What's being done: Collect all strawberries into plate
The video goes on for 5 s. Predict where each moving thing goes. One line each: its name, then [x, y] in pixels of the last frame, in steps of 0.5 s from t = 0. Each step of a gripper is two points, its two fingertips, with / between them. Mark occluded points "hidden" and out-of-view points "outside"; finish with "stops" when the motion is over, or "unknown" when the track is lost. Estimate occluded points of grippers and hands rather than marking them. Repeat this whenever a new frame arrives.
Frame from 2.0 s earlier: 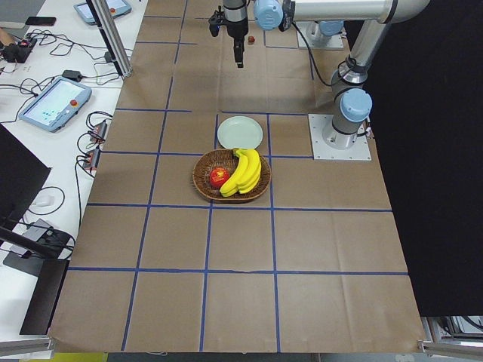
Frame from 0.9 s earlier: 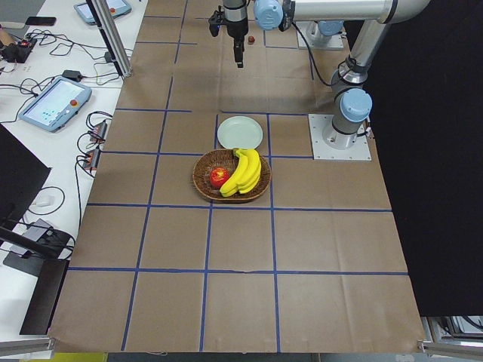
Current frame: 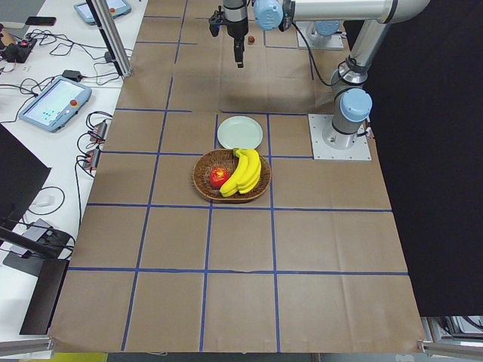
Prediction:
red strawberry: [251, 40] [251, 40] [251, 40] [251, 40] [250, 39] hidden hidden [225, 60] [222, 72] [221, 77] [221, 77]
robot's right gripper: [254, 7]/outside [252, 25]/[251, 15] [251, 39]/[251, 30] [251, 45]/[251, 36] [251, 44]/[251, 40] [243, 35]/[243, 31] [233, 38]/[233, 34] [226, 65]/[226, 61] [222, 81]/[223, 77] [218, 75]/[221, 65] [221, 42]/[224, 32]

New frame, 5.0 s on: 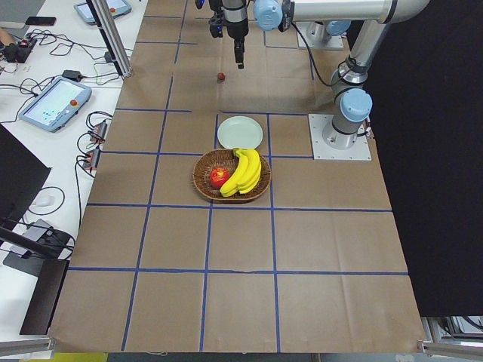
red strawberry: [221, 77] [221, 77] [221, 77] [221, 77] [221, 77] [221, 76] [221, 76] [223, 83] [230, 104] [236, 125] [237, 129]
robot's left gripper: [241, 68]/[242, 54] [238, 71]/[239, 56] [234, 78]/[234, 62] [226, 77]/[225, 63] [223, 78]/[222, 65] [222, 83]/[220, 70] [221, 82]/[221, 73] [218, 79]/[219, 74] [226, 104]/[227, 99] [237, 129]/[238, 123] [239, 136]/[240, 129]
robot's right gripper: [222, 38]/[224, 27] [232, 3]/outside outside [238, 1]/outside [237, 13]/[237, 3] [234, 25]/[235, 16] [237, 29]/[237, 20] [236, 27]/[236, 23] [234, 13]/[234, 10] [231, 22]/[231, 19] [231, 49]/[231, 45]

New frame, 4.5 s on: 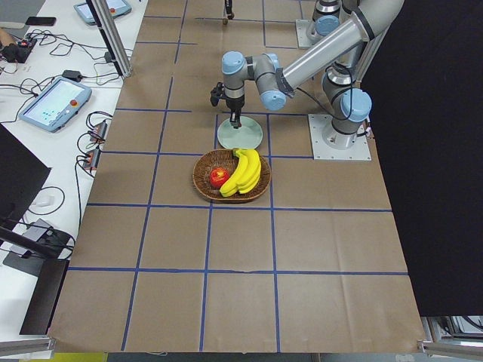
red strawberry: [236, 124] [237, 129] [239, 134] stops
red strawberry: [230, 16] hidden hidden hidden hidden [227, 75] [227, 75] [227, 75] [227, 75] [226, 73] [226, 84]
robot's left gripper: [237, 128]/[238, 123] [239, 136]/[240, 129] [238, 137]/[240, 122] [236, 128]/[238, 113] [236, 110]/[236, 94] [235, 91]/[235, 74] [229, 78]/[230, 63] [225, 82]/[226, 68] [226, 83]/[228, 70] [226, 79]/[227, 73] [221, 82]/[222, 78]
robot's right gripper: [231, 21]/[231, 17] [231, 48]/[231, 44] [229, 68]/[230, 64] [228, 77]/[229, 73] [223, 63]/[226, 53] [221, 26]/[223, 15] [219, 7]/outside [225, 5]/outside [224, 17]/[224, 9] [223, 23]/[223, 15] [224, 24]/[225, 17]

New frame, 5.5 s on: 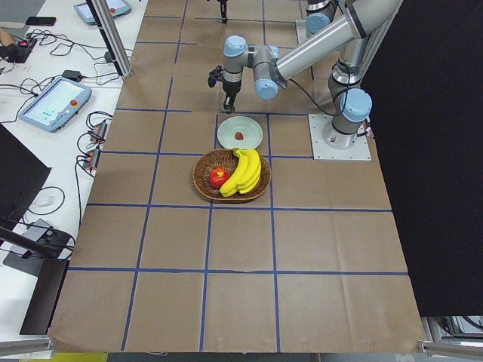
red strawberry: [229, 109] [239, 125] stops
red strawberry: [225, 21] [221, 16] [222, 35] [222, 54] [225, 69] [228, 78] [231, 82] stops
robot's left gripper: [229, 114]/[231, 109] [238, 129]/[240, 122] [236, 128]/[241, 115] [237, 120]/[241, 105] [238, 108]/[239, 91] [238, 100]/[238, 82] [238, 87]/[238, 70] [235, 87]/[236, 72] [231, 89]/[234, 77] [233, 88]/[234, 81] [230, 89]/[231, 84]
robot's right gripper: [225, 23]/[225, 20] [221, 16]/[221, 12] [218, 28]/[218, 24] [223, 57]/[224, 53] [225, 72]/[225, 68] [222, 72]/[225, 63] [219, 50]/[223, 40] [225, 16]/[229, 6] outside outside outside

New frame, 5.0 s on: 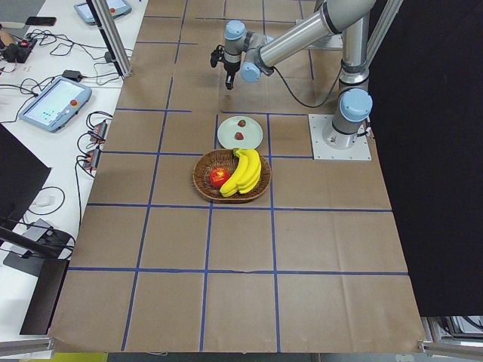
red strawberry: [229, 85] [233, 114] [235, 134] [237, 144] stops
robot's left gripper: [229, 90]/[231, 86] [232, 118]/[234, 113] [238, 137]/[240, 132] [236, 140]/[241, 126] [235, 123]/[240, 109] [237, 88]/[241, 74] [246, 68]/[249, 53] [247, 66]/[249, 51] stops

